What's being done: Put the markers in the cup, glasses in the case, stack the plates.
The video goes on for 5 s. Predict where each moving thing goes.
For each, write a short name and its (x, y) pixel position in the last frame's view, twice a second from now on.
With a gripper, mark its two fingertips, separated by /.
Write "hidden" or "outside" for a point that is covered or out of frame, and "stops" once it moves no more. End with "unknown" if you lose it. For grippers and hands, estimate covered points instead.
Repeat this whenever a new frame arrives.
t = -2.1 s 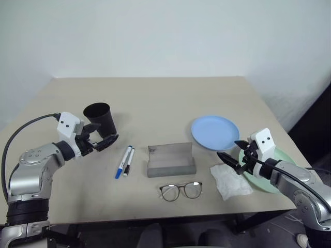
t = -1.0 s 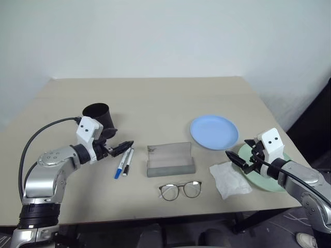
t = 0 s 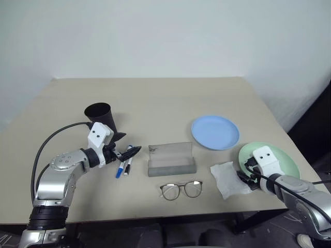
green plate: (269, 167) (273, 161) (266, 138) (219, 124) (215, 127) (212, 129) stops
left gripper: (126, 134)/(142, 147) (126, 135)/(141, 148) (125, 136)/(141, 148) (125, 135)/(140, 147) (122, 136)/(139, 147) (120, 136)/(137, 148) (119, 136)/(137, 148) (119, 136)/(137, 148) (121, 136)/(138, 147) stops
right gripper: (237, 172)/(249, 160) (250, 166)/(254, 160) (244, 146)/(248, 141) (208, 139)/(211, 135) (206, 142)/(208, 138) (204, 144)/(206, 140) (203, 145)/(206, 141) (206, 148)/(218, 137) (215, 172)/(223, 154) (219, 174)/(229, 161) (219, 175)/(228, 165)

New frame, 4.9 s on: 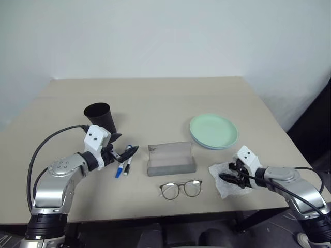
white tissue: (230, 180) (231, 182) (231, 144) (227, 129) stops
dark-framed glasses: (180, 190) (180, 190) (180, 190) (180, 190) (180, 190) (180, 190) (180, 190) (180, 190) (180, 190) (180, 189) (180, 182)
left gripper: (122, 134)/(139, 146) (122, 134)/(139, 146) (123, 135)/(139, 146) (121, 132)/(138, 143) (128, 131)/(144, 144) (156, 138)/(163, 156) (175, 163)/(174, 186) (179, 178)/(176, 201) (182, 182)/(180, 196) (183, 186)/(183, 189) (183, 179)/(182, 182)
right gripper: (219, 175)/(229, 164) (222, 173)/(227, 169) (224, 137)/(228, 134) (224, 118)/(233, 110) (223, 125)/(238, 109) (223, 158)/(230, 138) (222, 165)/(229, 145) (221, 164)/(229, 145) stops

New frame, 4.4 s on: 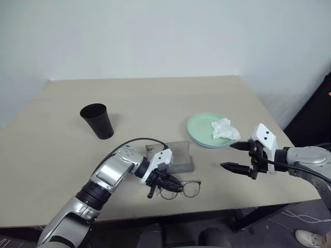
dark-framed glasses: (180, 190) (180, 184) (180, 177) (175, 164) (169, 159) (168, 161) (168, 161) (168, 161) (168, 161) (168, 161) hidden
left gripper: (183, 187)/(183, 191) (183, 180)/(182, 184) (183, 173)/(182, 176) (177, 161)/(177, 164) (172, 157)/(171, 162) (168, 149)/(167, 156) (164, 141)/(164, 145) (163, 138)/(163, 140) (164, 133)/(163, 134) (165, 143)/(165, 144) (163, 150)/(163, 151)
right gripper: (220, 164)/(229, 146) (219, 165)/(228, 146) (219, 165)/(228, 146) (218, 165)/(227, 146) (217, 164)/(227, 146) (217, 164)/(227, 146) (217, 162)/(227, 144) (216, 162)/(226, 143) (215, 162)/(225, 143) stops

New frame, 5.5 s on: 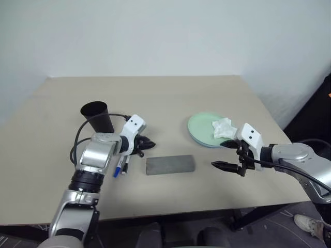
black-capped marker: (129, 162) (129, 162) (129, 162) (129, 162) (129, 162) (129, 162) (128, 161) (133, 157) (126, 125) (104, 90) (94, 89)
left gripper: (155, 143)/(155, 145) (143, 139)/(149, 144) (130, 149)/(147, 154) (126, 152)/(145, 156) (123, 155)/(142, 158) (122, 156)/(140, 159) (124, 157)/(132, 158) (131, 152)/(136, 153) (126, 117)/(130, 118) (102, 77)/(106, 77) (90, 77)/(95, 77)
right gripper: (211, 163)/(220, 144) (209, 163)/(216, 144) (209, 164)/(216, 144) (209, 164)/(216, 144) (209, 164)/(216, 144) (208, 163)/(215, 144) (207, 162)/(215, 143) (207, 161)/(215, 143) (205, 159)/(213, 141) (203, 157)/(211, 139) (204, 153)/(213, 135)

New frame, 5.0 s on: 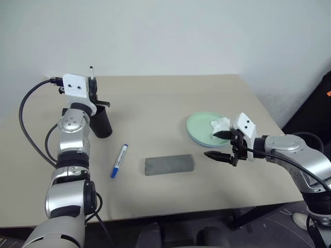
black-capped marker: (94, 89) (94, 101) hidden hidden (100, 119) (100, 119) (100, 119) (100, 119) (100, 119) (100, 119) hidden
blue-capped marker: (120, 161) (120, 161) (120, 161) (120, 161) (120, 161) (120, 161) (124, 158) (122, 135) (106, 116) (91, 96) (93, 101)
left gripper: (90, 77)/(95, 77) (90, 91)/(95, 91) (88, 85)/(108, 89) (108, 112)/(132, 118) (115, 141)/(135, 145) (118, 150)/(131, 153) (125, 148)/(132, 149) (123, 124)/(128, 125) (105, 103)/(110, 103) (86, 82)/(92, 81) (89, 87)/(94, 86)

